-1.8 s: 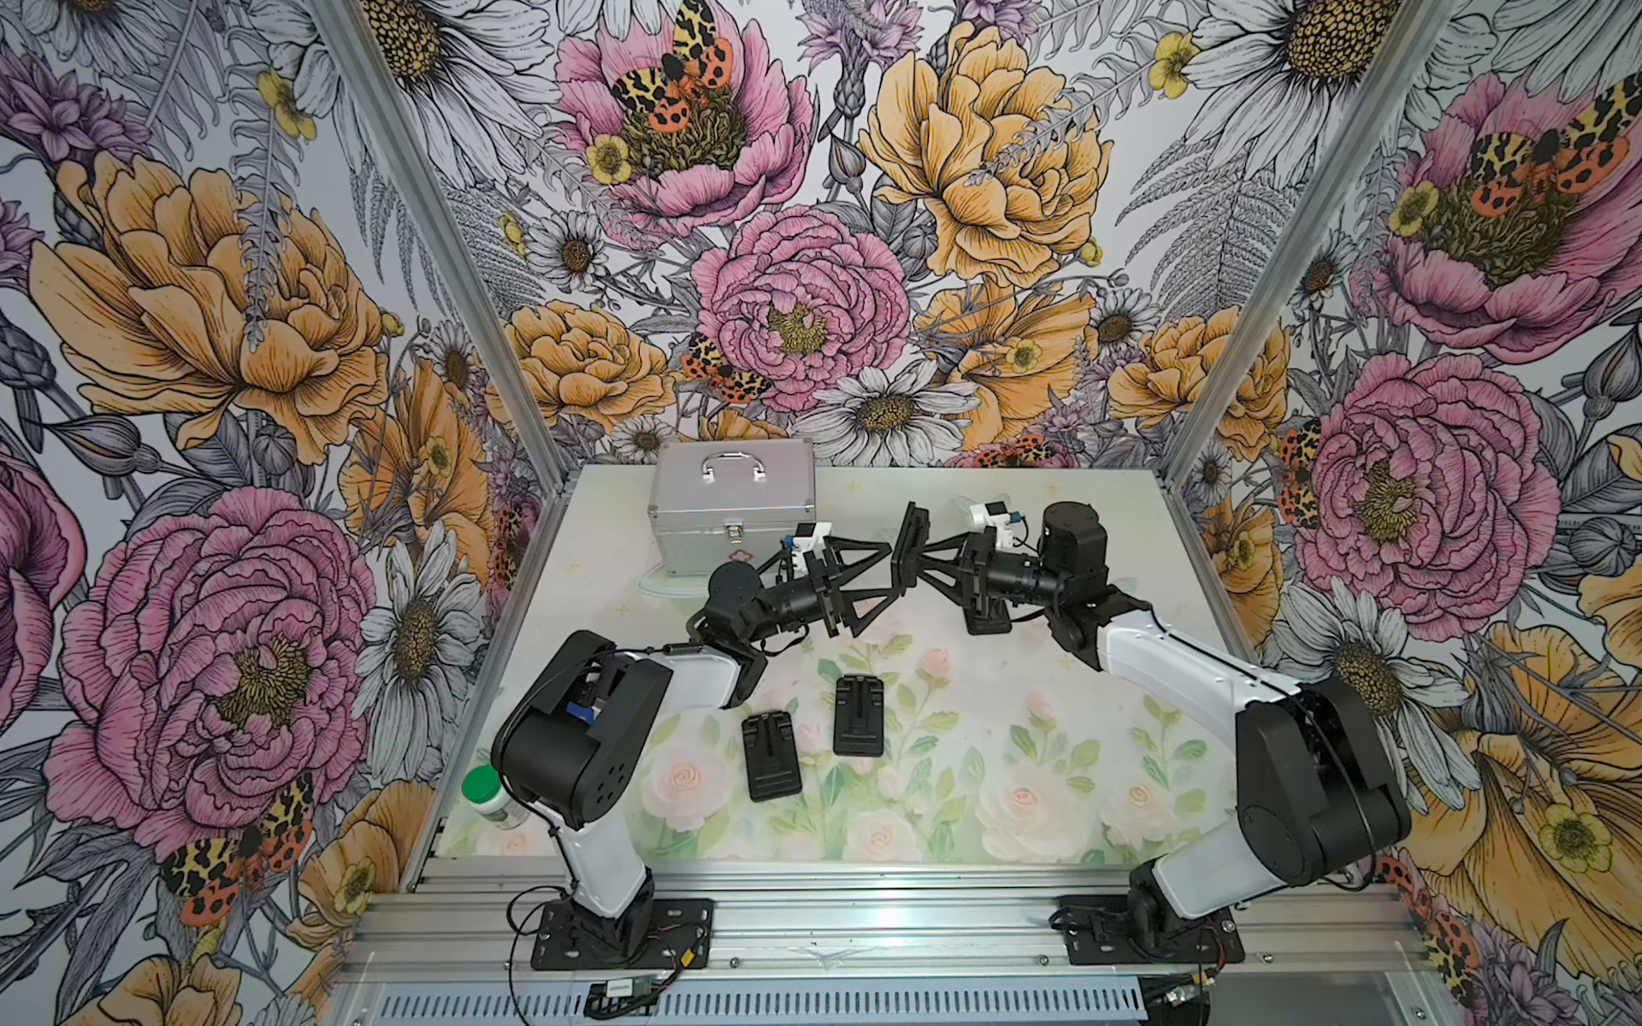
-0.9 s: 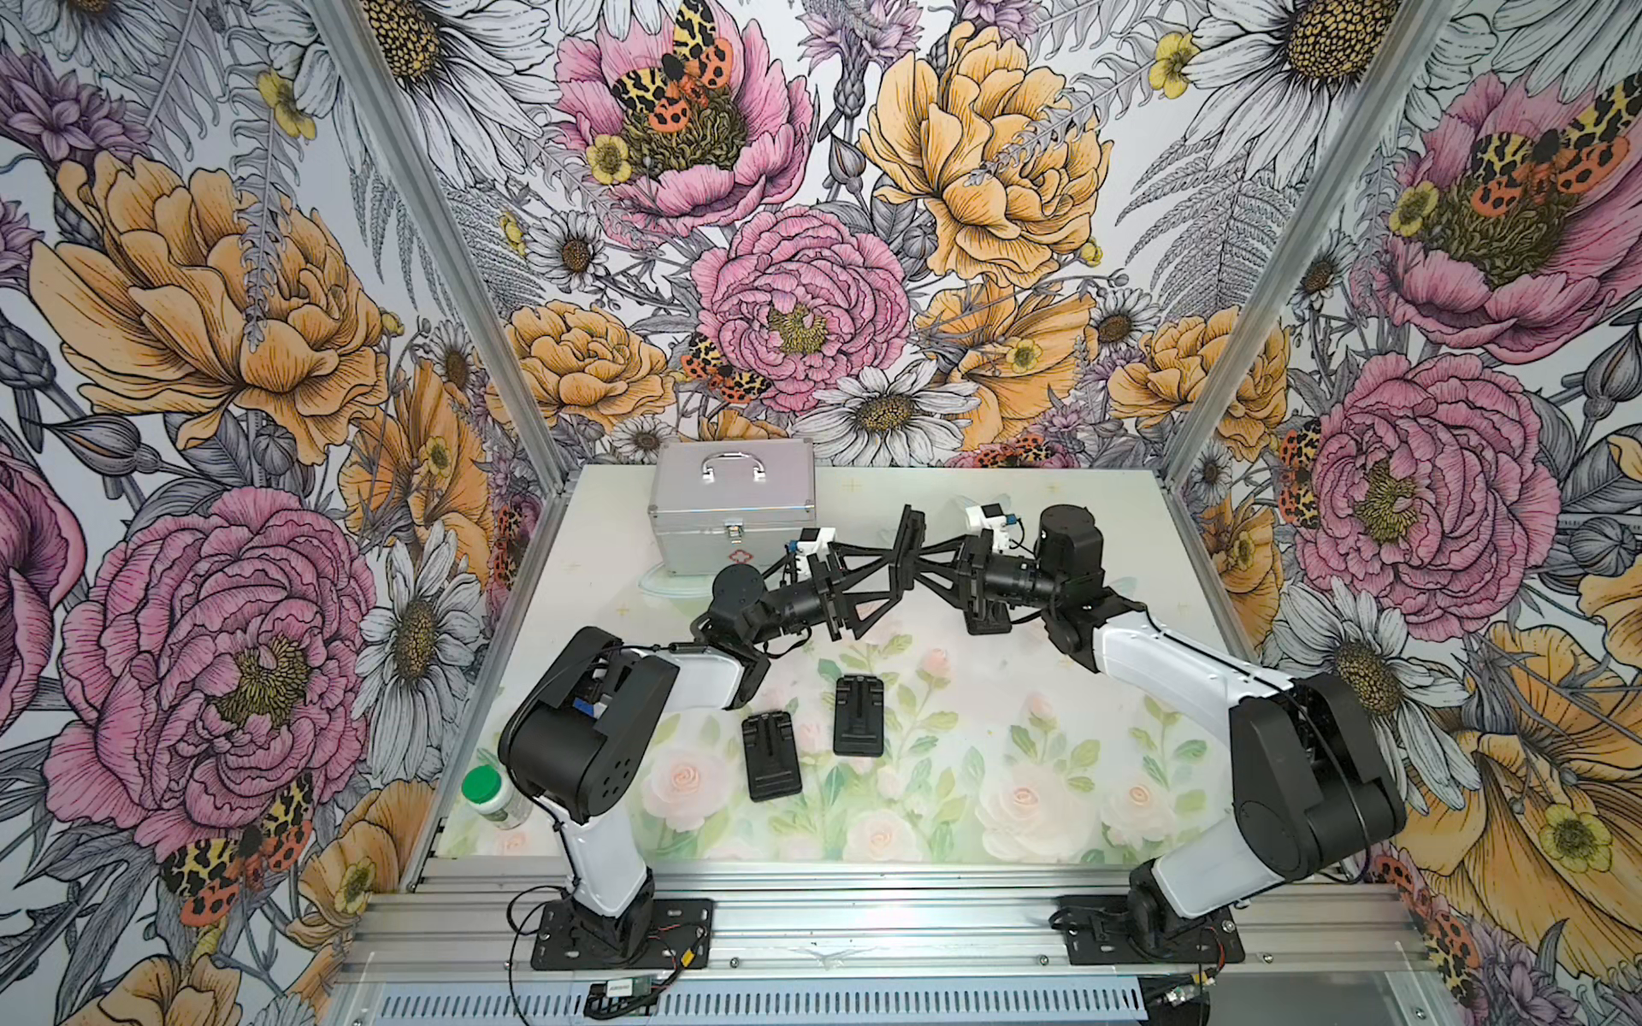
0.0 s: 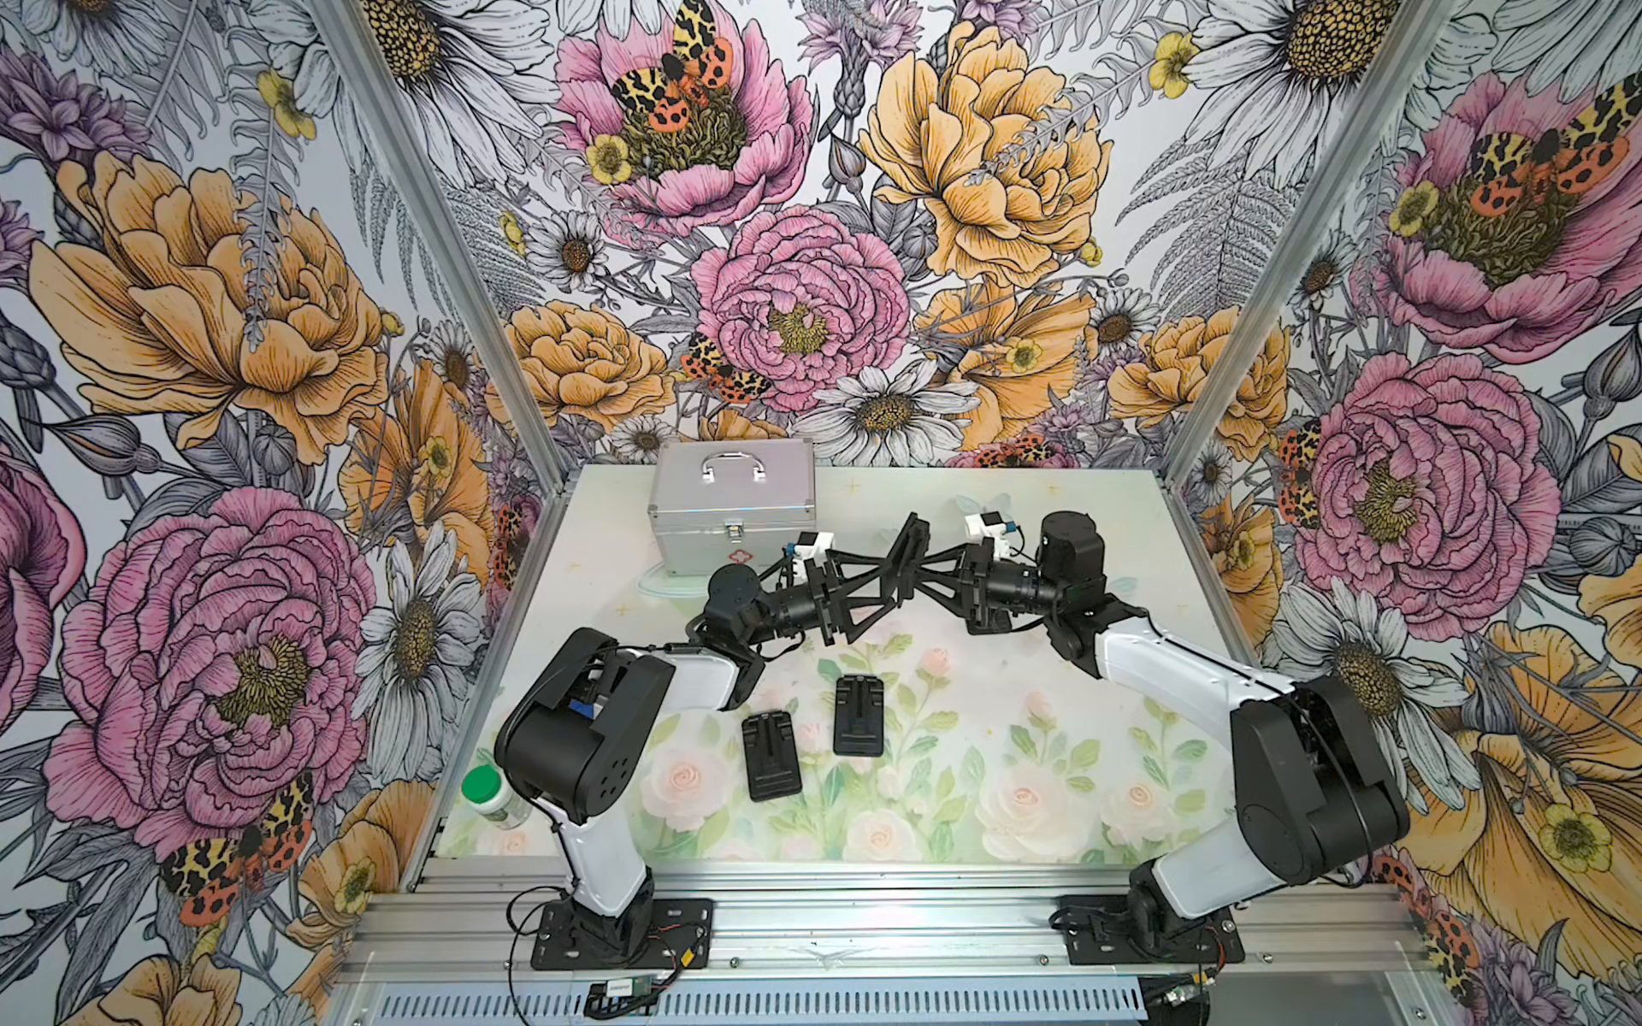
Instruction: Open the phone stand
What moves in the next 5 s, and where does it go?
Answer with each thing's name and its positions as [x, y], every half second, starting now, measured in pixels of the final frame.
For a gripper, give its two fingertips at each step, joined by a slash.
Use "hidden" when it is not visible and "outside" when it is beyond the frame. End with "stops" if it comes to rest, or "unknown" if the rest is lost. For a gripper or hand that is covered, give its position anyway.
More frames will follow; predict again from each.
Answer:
black folding phone stand: [903, 557] [898, 557] [895, 562] [888, 551] [888, 551] [884, 563] [882, 576] stops
robot's left gripper: [893, 600]/[889, 564] [874, 592]/[869, 557] [869, 597]/[864, 561] [863, 591]/[857, 556] [860, 590]/[855, 555] [856, 600]/[856, 566] [852, 617]/[857, 584] [851, 618]/[855, 584] [852, 622]/[857, 588] [839, 612]/[843, 580] [843, 586]/[847, 555]
robot's right gripper: [912, 564]/[913, 577] [926, 568]/[927, 581] [925, 575]/[927, 587] [933, 548]/[936, 574] [935, 503]/[953, 530] [891, 562]/[928, 561] [896, 575]/[926, 568] [892, 582]/[912, 578] [894, 578]/[897, 578] [884, 573]/[886, 573] [878, 578]/[880, 578]

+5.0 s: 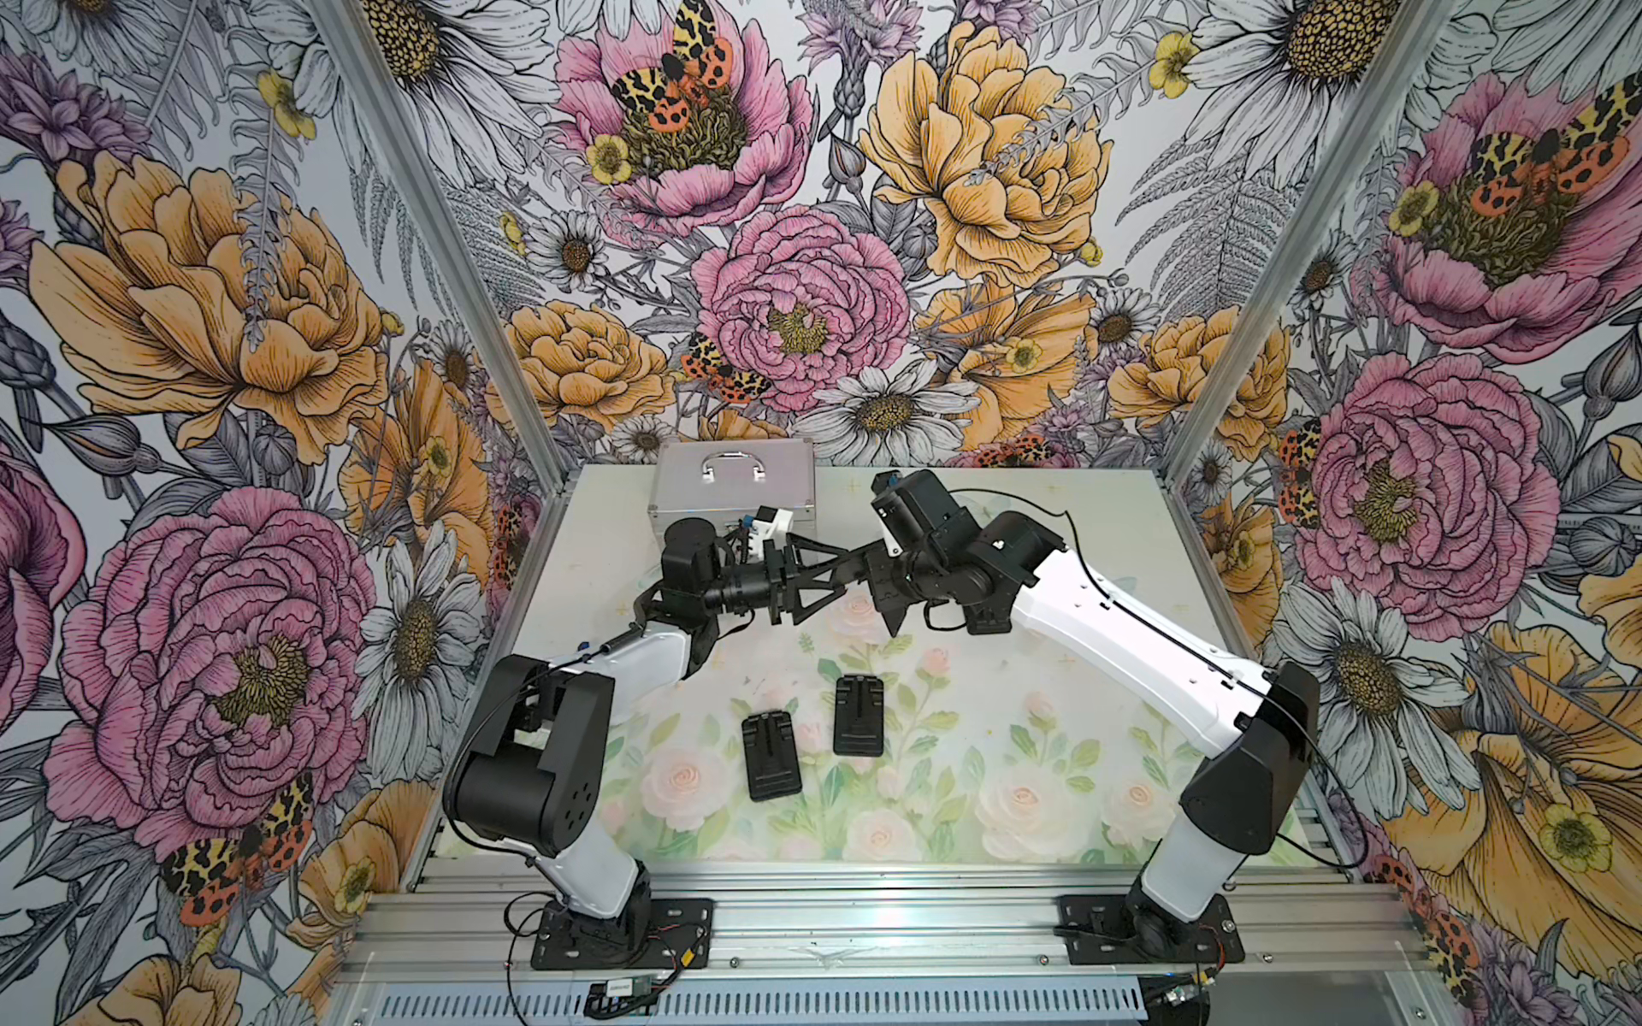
black folding phone stand: [870, 580] [868, 594] [865, 605] [850, 612] [921, 596] [1049, 567] [1075, 599] [1067, 622] stops
robot's left gripper: [843, 587]/[847, 556] [847, 583]/[851, 551] [850, 586]/[855, 554] [850, 586]/[855, 549] [798, 544]/[811, 504] [786, 597]/[814, 560] [795, 617]/[825, 580] [797, 624]/[828, 588] stops
robot's right gripper: [879, 577]/[882, 577] [865, 601]/[867, 600] [854, 612]/[856, 611] [849, 616]/[852, 614] [930, 528]/[932, 528] [1064, 527]/[1065, 529] [1086, 588]/[1086, 591] [1085, 604]/[1085, 606] [1085, 610]/[1084, 612] [1090, 604]/[1083, 617] [1099, 587]/[1081, 623]

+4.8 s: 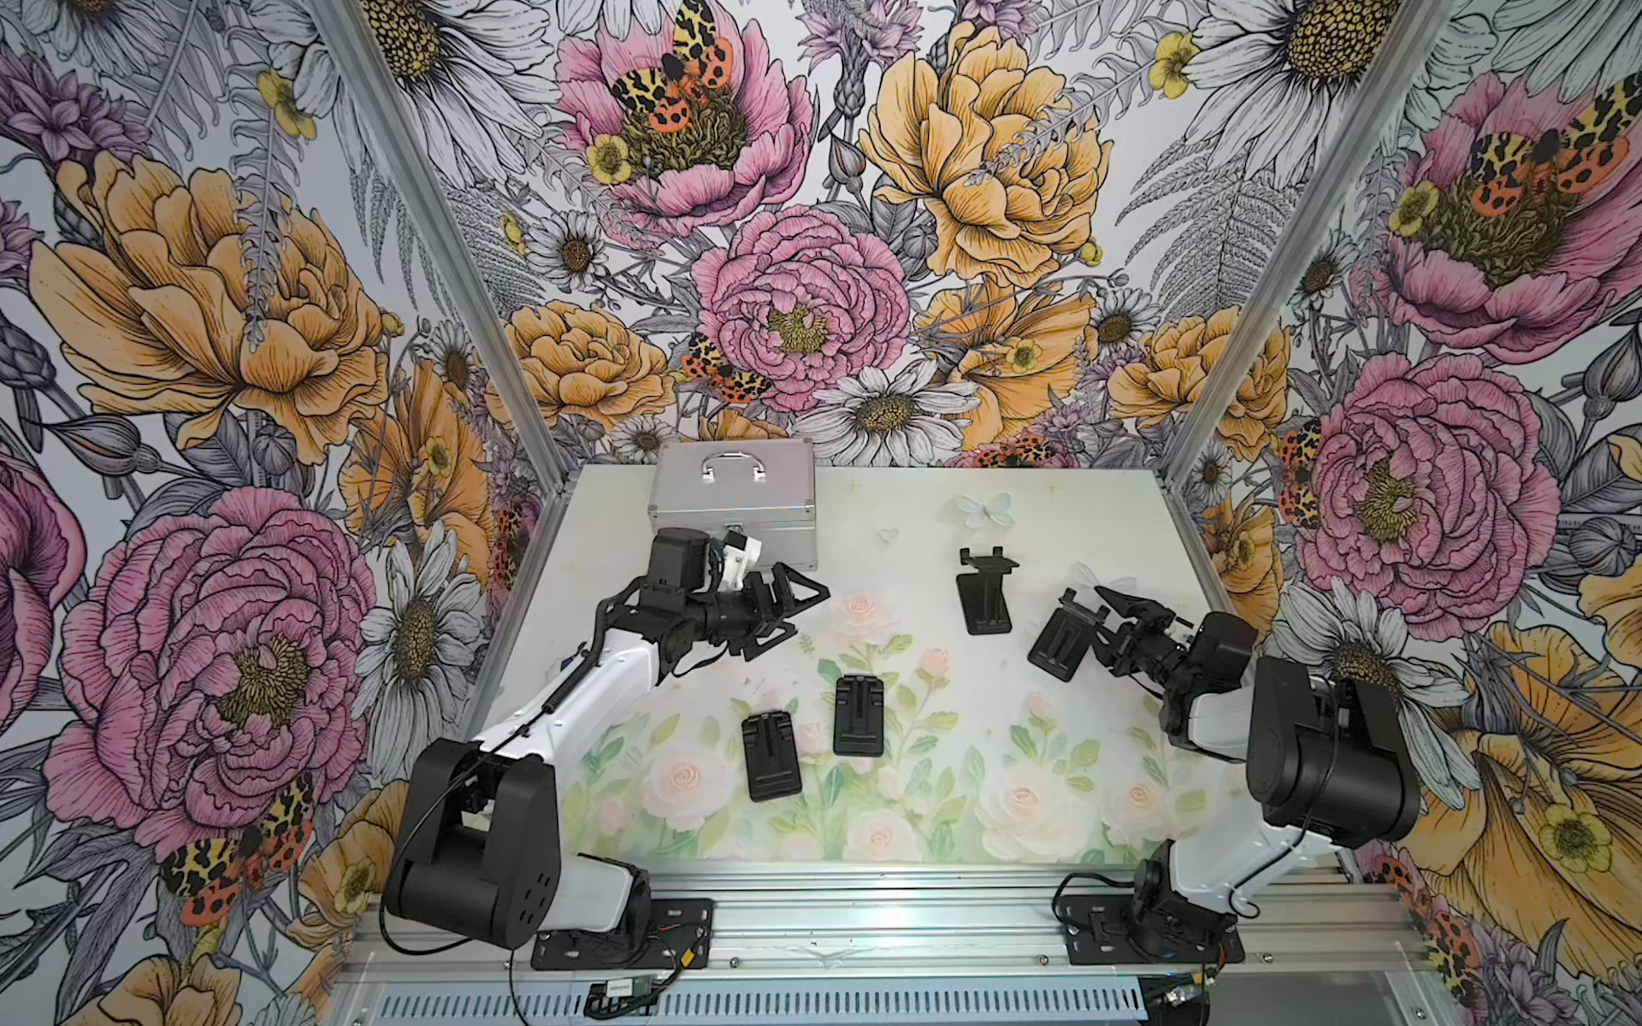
black folding phone stand: [857, 713] [857, 713] [857, 713] [857, 713] [857, 713] [857, 713] [857, 713] [857, 713] [857, 713] [870, 678] [884, 625]
robot's left gripper: [796, 629]/[828, 594] [796, 632]/[828, 597] [791, 634]/[824, 600] [783, 653]/[819, 619] [755, 665]/[794, 632] [718, 704]/[759, 667] [717, 715]/[758, 677] [718, 715]/[759, 678] [718, 715]/[759, 678] [721, 711]/[765, 675] [758, 635]/[803, 603]
robot's right gripper: [1097, 588]/[1082, 616] [1127, 587]/[1110, 629] [1144, 611]/[1142, 662] [1134, 592]/[1156, 638] [922, 542]/[978, 553] [838, 617]/[899, 610] [843, 691]/[886, 682] [846, 708]/[872, 705] [853, 712]/[868, 710] [864, 697]/[880, 696] [881, 623]/[898, 627]

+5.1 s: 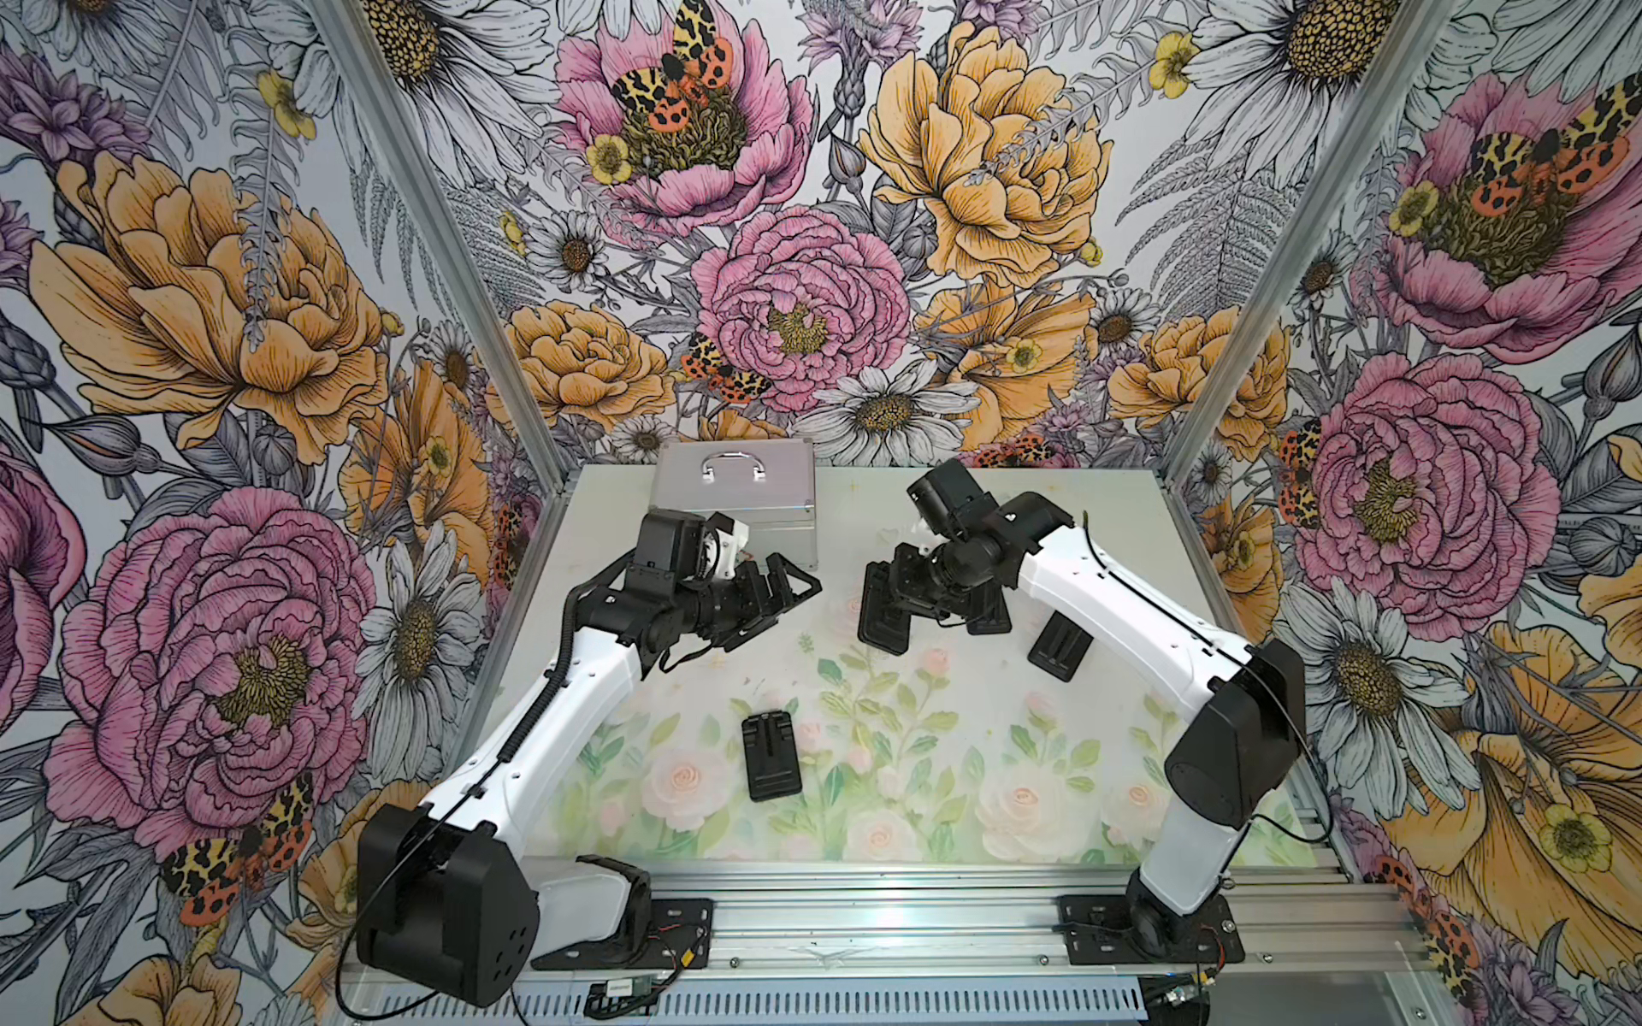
black folding phone stand: [885, 608] [899, 595] [911, 581] [906, 573] [901, 574] [898, 585] [894, 577] [890, 576] [885, 579] stops
robot's left gripper: [777, 618]/[820, 587] [839, 602]/[863, 563] [873, 613]/[883, 573] [880, 618]/[887, 577] [881, 617]/[885, 576] [882, 617]/[886, 576] [879, 625]/[884, 583] [879, 624]/[884, 583] [873, 620]/[877, 588] [864, 622]/[866, 590] [853, 616]/[855, 584]
robot's right gripper: [887, 601]/[902, 607] [928, 577]/[936, 588] [917, 577]/[920, 590] [910, 567]/[911, 579] [904, 574]/[906, 586] [902, 581]/[904, 593] [899, 572]/[901, 584] [893, 577]/[894, 589] stops

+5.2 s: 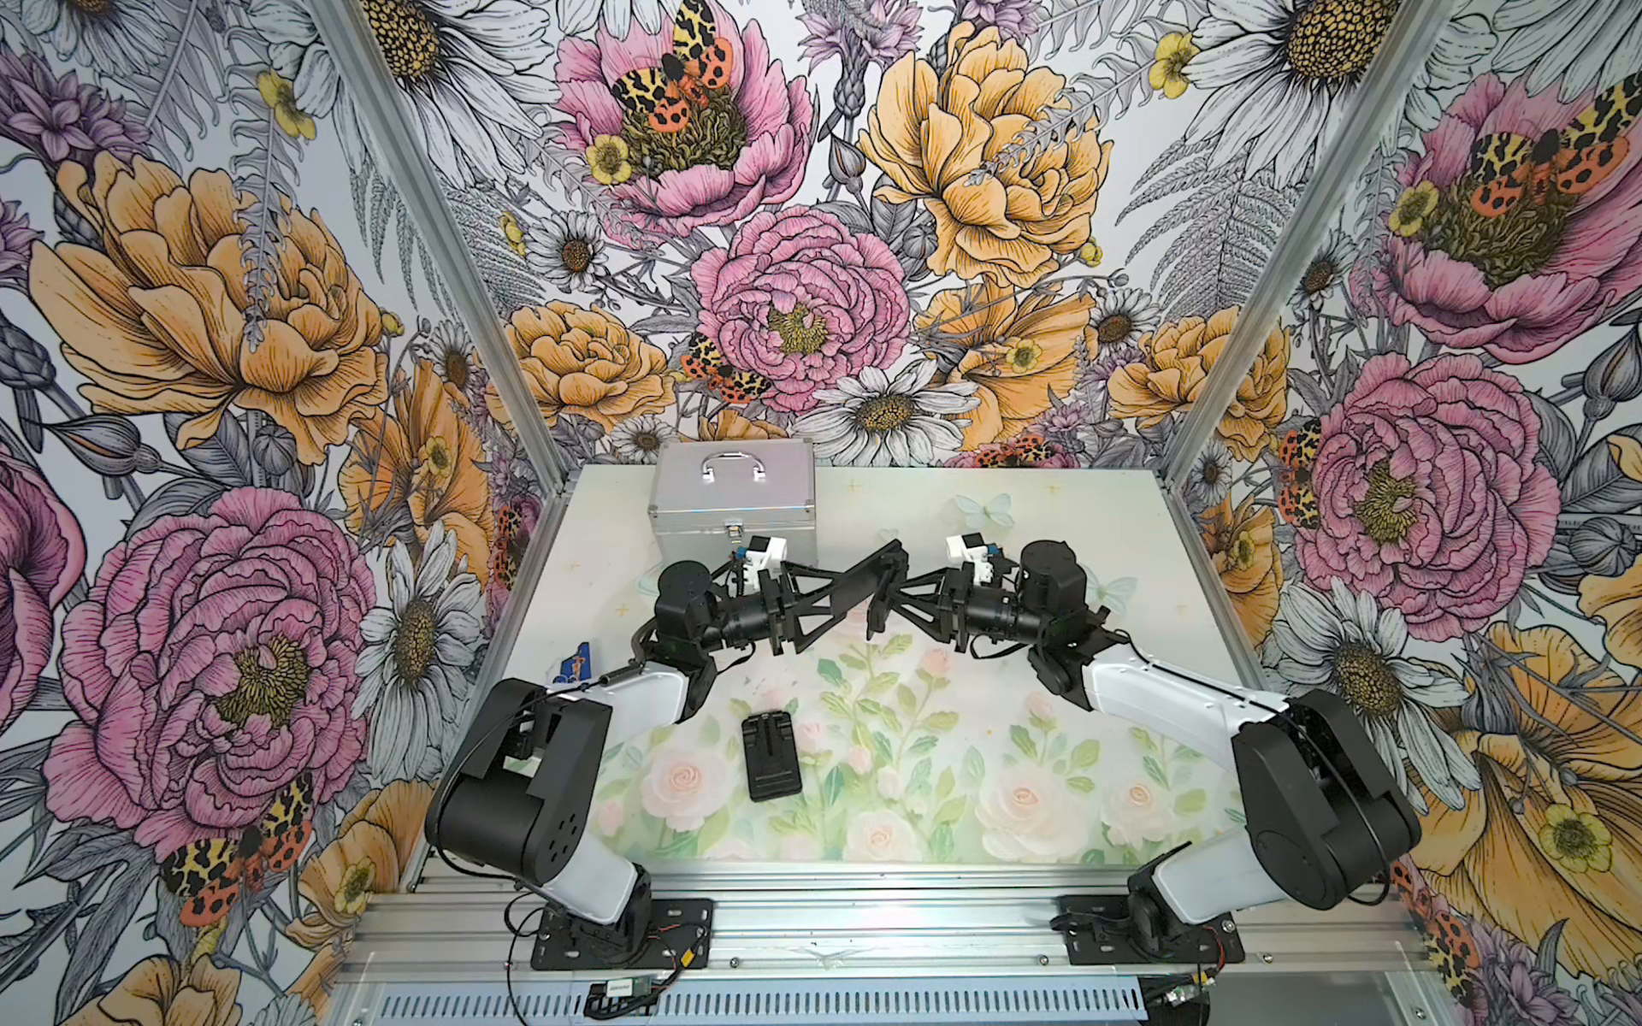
black folding phone stand: [872, 585] [865, 585] [861, 585] [857, 585] [854, 585] [854, 586] [854, 587] [854, 588] [850, 594] [847, 603] [829, 613]
robot's left gripper: [842, 611]/[844, 579] [830, 607]/[830, 575] [824, 604]/[824, 571] [821, 610]/[820, 576] [820, 615]/[820, 581] [820, 617]/[820, 584] [819, 619]/[820, 586] [819, 620]/[820, 586] [817, 605]/[818, 572] [820, 591]/[821, 559] [819, 585]/[821, 554]
robot's right gripper: [891, 587]/[893, 599] [901, 587]/[902, 598] [892, 572]/[895, 592] [892, 544]/[909, 575] [895, 545]/[930, 554] [874, 568]/[905, 564] [866, 578]/[887, 573] [874, 576]/[876, 576] [865, 576]/[868, 575] [840, 601]/[843, 600] [814, 612]/[817, 611]

